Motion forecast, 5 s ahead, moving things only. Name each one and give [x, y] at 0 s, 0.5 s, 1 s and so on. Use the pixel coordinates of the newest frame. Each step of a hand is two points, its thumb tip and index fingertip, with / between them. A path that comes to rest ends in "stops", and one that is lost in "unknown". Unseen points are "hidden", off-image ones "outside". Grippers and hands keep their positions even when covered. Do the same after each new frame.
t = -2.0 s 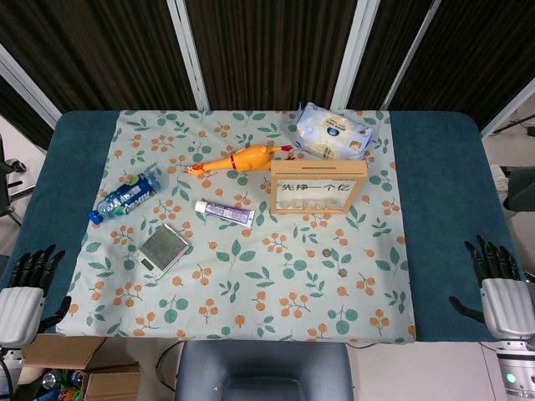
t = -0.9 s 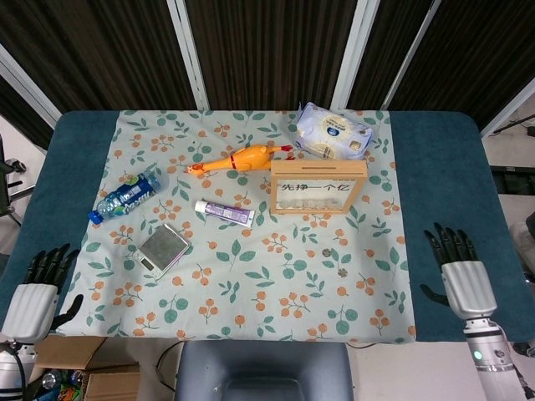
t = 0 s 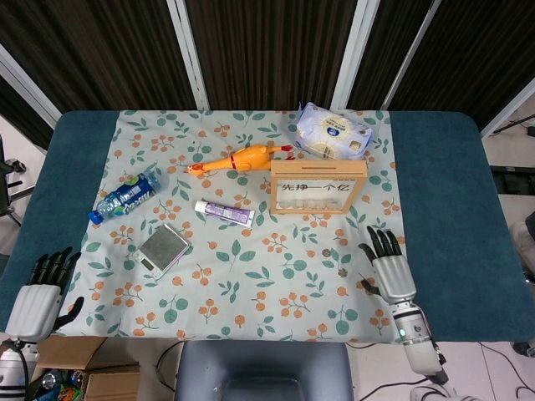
right robot hand: [363, 282]/[360, 245] [350, 282]/[348, 255] [345, 280]/[343, 259] [344, 281]/[342, 266] [344, 279]/[341, 270] [343, 280]/[342, 274] [341, 281]/[339, 268] [341, 278]/[341, 269] [344, 274]/[344, 269] [345, 268]/[344, 264] [350, 218]/[349, 215]

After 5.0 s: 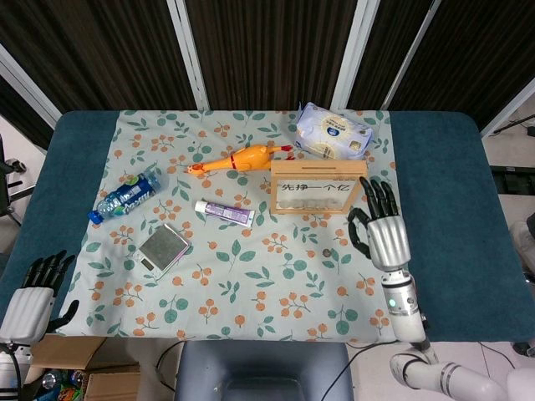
right robot hand: [351, 223]/[349, 220] [340, 176]/[340, 173] [337, 169]/[337, 165] [334, 167]/[332, 156] [341, 180]/[342, 148] [357, 234]/[356, 192] [358, 273]/[352, 226] [343, 265]/[338, 224] [334, 263]/[333, 242] [332, 260]/[329, 247] [331, 259]/[327, 248]

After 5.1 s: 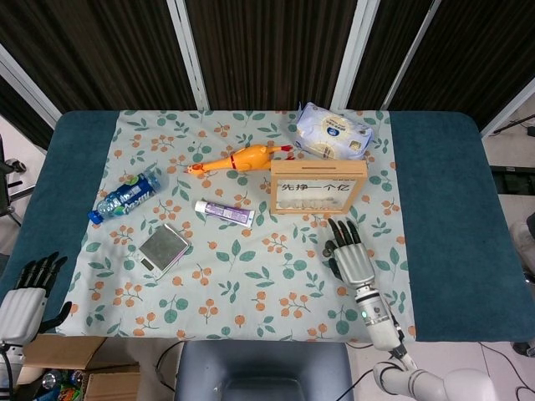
right robot hand: [331, 259]/[327, 248] [330, 258]/[327, 251] [330, 256]/[328, 252] [332, 258]/[330, 248] [331, 259]/[330, 249] [329, 258]/[330, 252] [330, 255]/[331, 251] [329, 240]/[330, 236] [342, 194]/[343, 191] [336, 165]/[337, 162] [330, 166]/[330, 162]

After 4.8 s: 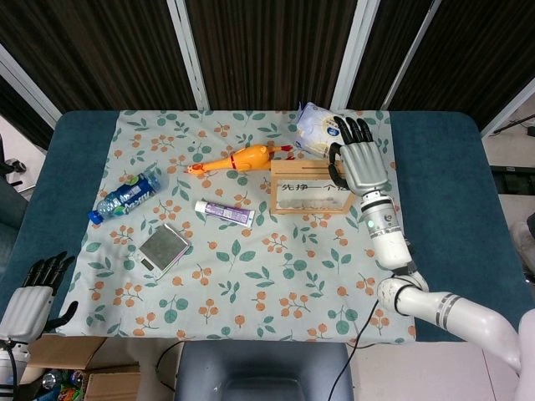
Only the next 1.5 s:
right robot hand: [331, 165]/[332, 162] [328, 167]/[328, 162] [332, 170]/[330, 148] [341, 173]/[337, 128]

